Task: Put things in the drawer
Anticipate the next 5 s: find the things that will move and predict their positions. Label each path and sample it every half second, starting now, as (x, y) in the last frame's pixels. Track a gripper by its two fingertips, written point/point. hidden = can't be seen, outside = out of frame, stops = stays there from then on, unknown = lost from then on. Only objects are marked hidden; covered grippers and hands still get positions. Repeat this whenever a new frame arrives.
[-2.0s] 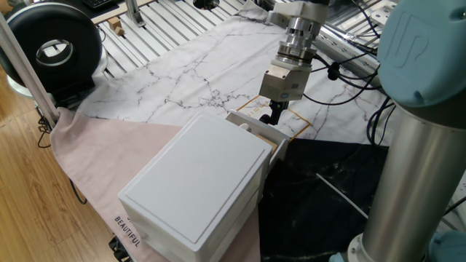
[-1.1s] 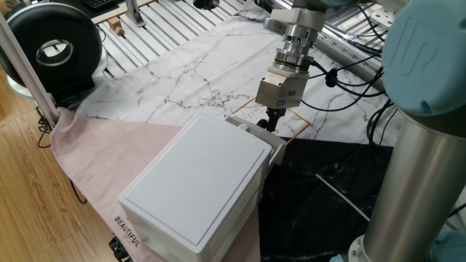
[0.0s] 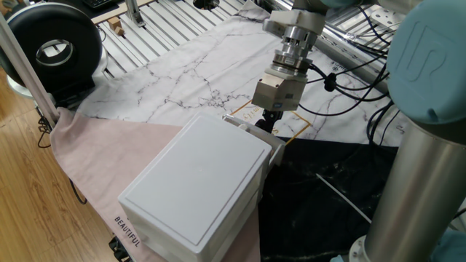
white plastic drawer: (223, 176) (221, 178) (218, 183) (215, 186) stops
gripper: (263, 134)/(264, 134) (261, 138)/(262, 137) (257, 141)/(258, 141) (251, 142)/(252, 142) (246, 142)/(247, 143) (247, 140)/(249, 140) (261, 122)/(262, 122) (255, 117)/(256, 117) (245, 124)/(247, 124) (244, 131)/(246, 131) (250, 134)/(252, 134)

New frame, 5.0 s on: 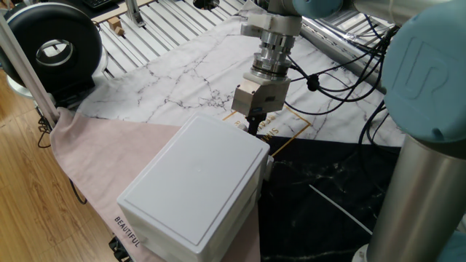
white plastic drawer: (213, 188) (213, 188) (211, 190) (208, 195) (206, 198) stops
gripper: (251, 135)/(252, 134) (255, 138)/(257, 137) (252, 140)/(254, 139) (246, 141)/(248, 141) (238, 143)/(240, 143) (232, 145)/(234, 145) (232, 143)/(234, 143) (240, 141)/(242, 141) (242, 147)/(244, 146) (242, 148)/(244, 148) (243, 144)/(245, 144)

